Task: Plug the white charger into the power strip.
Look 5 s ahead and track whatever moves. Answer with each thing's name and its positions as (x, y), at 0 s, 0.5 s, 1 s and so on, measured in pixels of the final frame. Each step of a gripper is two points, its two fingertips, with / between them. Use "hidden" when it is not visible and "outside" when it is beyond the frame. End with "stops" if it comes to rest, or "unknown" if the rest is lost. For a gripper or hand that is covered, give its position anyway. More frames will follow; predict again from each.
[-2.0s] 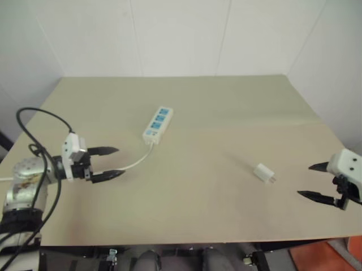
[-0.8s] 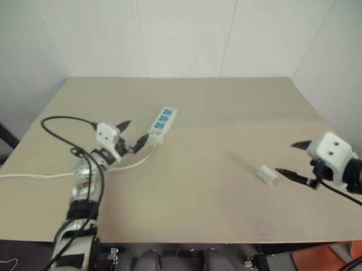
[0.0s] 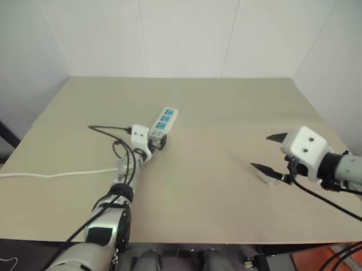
white power strip with blue sockets: (163, 126) (164, 126) (166, 127) (177, 139) (195, 161) (200, 172) (205, 184) (206, 189) (207, 187) (204, 185) (202, 184)
white charger: (268, 176) (268, 176) (269, 177) (268, 176) (268, 176) (269, 176) (270, 176) (271, 176) (273, 174) (242, 151) (219, 157)
left gripper: (147, 129)/(167, 134) (149, 132)/(168, 136) (153, 133)/(169, 137) (162, 141)/(174, 150) (175, 155)/(182, 172) (179, 163)/(183, 182) (183, 171)/(184, 192) (184, 174)/(184, 195) (185, 173)/(186, 195) (182, 172)/(183, 193) (181, 172)/(182, 193)
right gripper: (266, 138)/(251, 164) (264, 139)/(249, 164) (264, 140)/(248, 165) (267, 144)/(252, 167) (272, 152)/(257, 173) (271, 157)/(255, 175) (270, 162)/(253, 178) (270, 165)/(255, 180) (271, 168)/(261, 177) (237, 142)/(230, 154) (214, 148)/(209, 159)

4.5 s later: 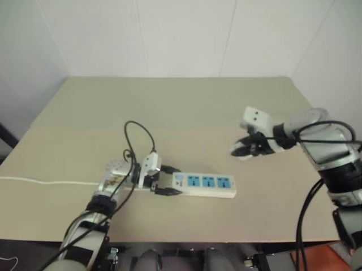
white charger: (242, 151) (219, 157) (196, 163) (190, 167) (189, 169) (190, 170) (191, 171) (189, 173) stops
left gripper: (182, 172)/(183, 193) (181, 172)/(182, 193) (179, 172)/(181, 193) (178, 173)/(180, 193) (177, 173)/(179, 194) (177, 173)/(180, 194) (178, 173)/(180, 194) (178, 173)/(180, 194) (176, 173)/(179, 194) (171, 172)/(172, 194) (164, 170)/(164, 193)
right gripper: (237, 142)/(230, 154) (214, 148)/(209, 159) (192, 154)/(188, 163) (186, 157)/(182, 167) (185, 160)/(182, 170) (186, 161)/(182, 171) (187, 161)/(183, 172) (186, 164)/(183, 174) (184, 165)/(182, 174) (187, 163)/(184, 177) (189, 161)/(187, 180)

